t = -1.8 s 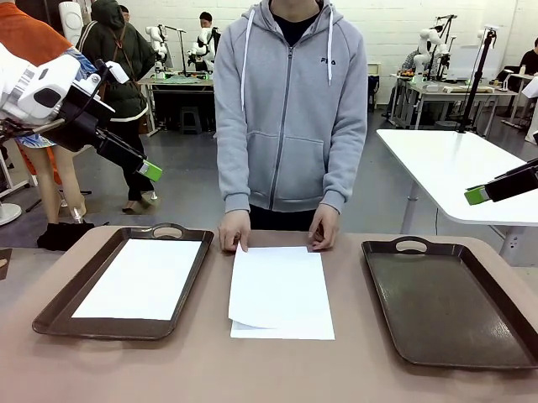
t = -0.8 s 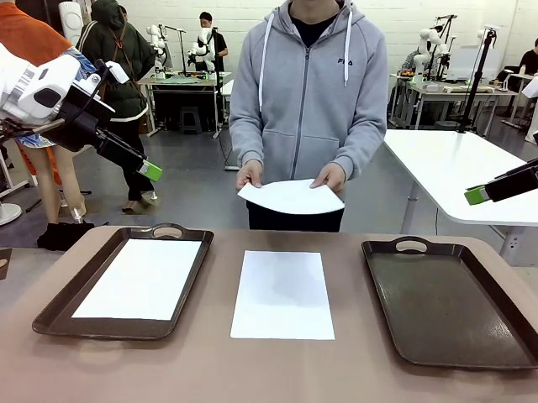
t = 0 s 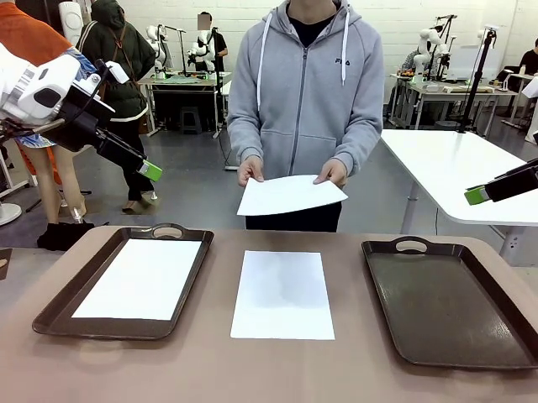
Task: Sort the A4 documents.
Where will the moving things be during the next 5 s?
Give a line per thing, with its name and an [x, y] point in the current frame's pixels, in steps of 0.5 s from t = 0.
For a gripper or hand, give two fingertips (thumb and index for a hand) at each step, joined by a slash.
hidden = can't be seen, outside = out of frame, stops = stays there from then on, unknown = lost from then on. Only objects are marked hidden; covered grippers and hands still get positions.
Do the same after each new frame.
white A4 sheet: [290, 195] [288, 187] [287, 179] [284, 177] [281, 178] [281, 180] [278, 184] stops
hand on the left: [261, 181]/[250, 185] [256, 177]/[245, 181] [251, 173]/[240, 177] [251, 173]/[240, 177] [248, 173]/[238, 176] [250, 173]/[240, 176] [248, 174]/[238, 177] [245, 176]/[235, 179] stops
hand on the right: [315, 182]/[327, 186] [311, 176]/[324, 181] [308, 170]/[320, 175] [307, 170]/[320, 174] [369, 208]/[391, 219] [415, 236]/[442, 252] stops
robot's right gripper: [499, 186]/[469, 199] [499, 186]/[469, 199] [499, 186]/[469, 199] [499, 186]/[469, 199] [499, 186]/[469, 199] [499, 186]/[469, 199] [499, 186]/[469, 199] [499, 186]/[469, 199] [499, 187]/[469, 199] [450, 194]/[424, 188] [369, 200]/[349, 178]

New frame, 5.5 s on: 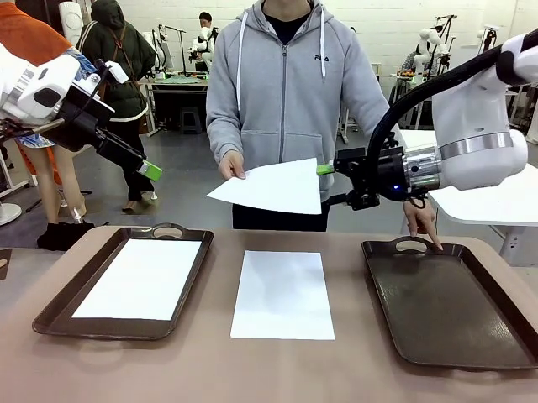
white A4 sheet: [275, 186] [274, 188] [273, 189] [273, 189] [274, 190] [272, 191] [269, 192] [272, 202] [277, 207] [285, 208] [314, 213]
hand on the left: [244, 178]/[234, 182] [243, 179]/[233, 183] [242, 178]/[232, 183] [242, 178]/[232, 183] [243, 179]/[233, 184] [243, 178]/[233, 183] [243, 176]/[233, 182] [230, 179]/[231, 185] [226, 194]/[227, 199] [228, 217]/[222, 219] [229, 227]/[220, 228]
robot's right gripper: [328, 201]/[316, 173] [310, 206]/[301, 175] [305, 196]/[302, 162] [301, 202]/[300, 169] [295, 190]/[294, 172] [294, 183]/[294, 181] [294, 184]/[294, 184] [293, 186]/[293, 185] [294, 185]/[294, 185] [294, 185]/[294, 185] [314, 186]/[314, 186]

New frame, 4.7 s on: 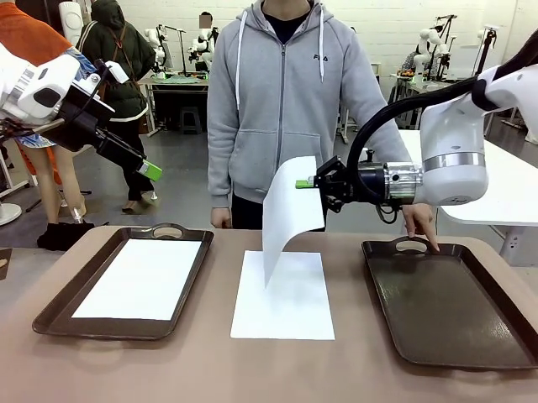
white A4 sheet: [288, 209] [331, 215] [386, 246] [401, 261] [415, 275] [423, 285] [427, 290] [437, 294] [442, 295] stops
hand on the right: [411, 236]/[439, 251] [413, 233]/[440, 246] [413, 230]/[439, 243] [413, 229]/[438, 241] [414, 227]/[437, 239] [415, 229]/[437, 237] [416, 232]/[437, 236] [416, 231]/[438, 237] [417, 231]/[439, 236] [419, 231]/[442, 236] [419, 231]/[444, 238]
robot's right gripper: [295, 186]/[295, 186] [337, 189]/[337, 188] [386, 214]/[386, 213] [412, 235]/[412, 235] [431, 250]/[431, 249] [433, 264]/[433, 264] [441, 273]/[441, 272] [452, 277]/[452, 277] [453, 270]/[453, 270] [453, 275]/[453, 275] [458, 280]/[458, 280]

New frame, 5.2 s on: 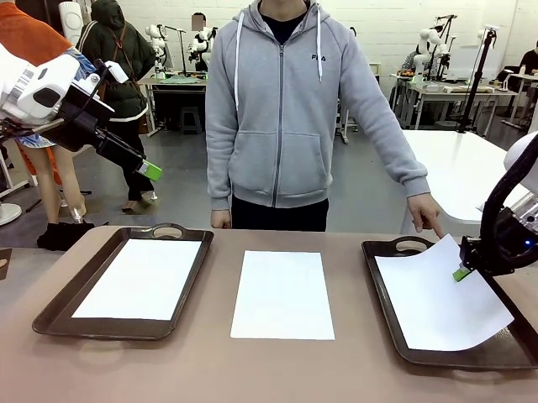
hand on the right: [419, 231]/[445, 239] [420, 232]/[446, 241] [420, 233]/[447, 243] [379, 224]/[397, 232] [337, 216]/[346, 220] [335, 221]/[343, 223] [333, 225]/[340, 226] [331, 230]/[337, 228] stops
robot's right gripper: [458, 282]/[458, 282] [459, 285]/[452, 280] [482, 284]/[456, 272] [495, 280]/[465, 267] [499, 282]/[463, 265] [500, 281]/[464, 265] [501, 281]/[464, 265] outside/[498, 216] [521, 175]/[497, 180] [475, 153]/[469, 158] [445, 169]/[440, 177]

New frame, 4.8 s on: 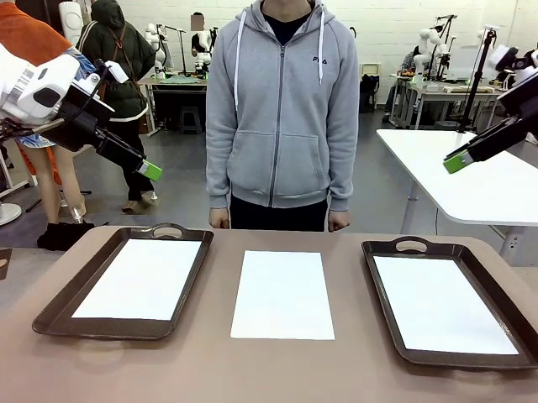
white A4 sheet: [282, 295] [282, 295] [282, 295] [282, 295] [282, 295] [274, 289] [277, 241] [290, 193] [294, 185] [289, 189] [286, 185]
hand on the left: [227, 227]/[219, 228] [227, 227]/[219, 228] [232, 222]/[224, 224] [247, 214]/[239, 219] [259, 254]/[237, 257] [246, 251]/[234, 252] [250, 217]/[239, 220] [258, 186]/[254, 191] [261, 178]/[256, 183] [260, 176]/[250, 181] [252, 173]/[244, 178]
hand on the right: [330, 230]/[336, 228] [330, 230]/[337, 229] [332, 230]/[338, 231] [334, 231]/[340, 231] [333, 231]/[340, 230] [334, 230]/[340, 230] [328, 201]/[331, 215] [319, 180]/[327, 191] [317, 180]/[329, 184] stops
robot's right gripper: [451, 163]/[445, 170] [442, 170]/[437, 178] stops

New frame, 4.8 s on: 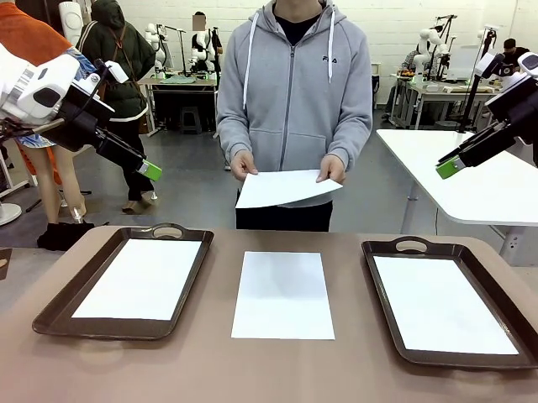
white A4 sheet: [286, 188] [286, 181] [293, 180] [300, 179] [298, 177] [289, 176] stops
hand on the left: [256, 174]/[247, 180] [245, 171]/[240, 175] [177, 195]/[160, 205] [153, 204]/[132, 218] [152, 204]/[129, 219] [144, 206]/[122, 221] [144, 209]/[122, 225] [145, 211]/[123, 229] stops
hand on the right: [318, 181]/[329, 185] [319, 179]/[331, 184] [327, 178]/[335, 184] [334, 177]/[341, 184] [331, 175]/[337, 183] [323, 174]/[333, 180] stops
robot's left gripper: [160, 176]/[146, 163] [160, 176]/[146, 163] [160, 176]/[146, 163] [160, 176]/[146, 163] [160, 176]/[146, 163] [160, 176]/[146, 163] [160, 176]/[146, 163] [161, 174]/[147, 163] [206, 161]/[189, 173] [234, 162]/[220, 188] [249, 154]/[243, 187]

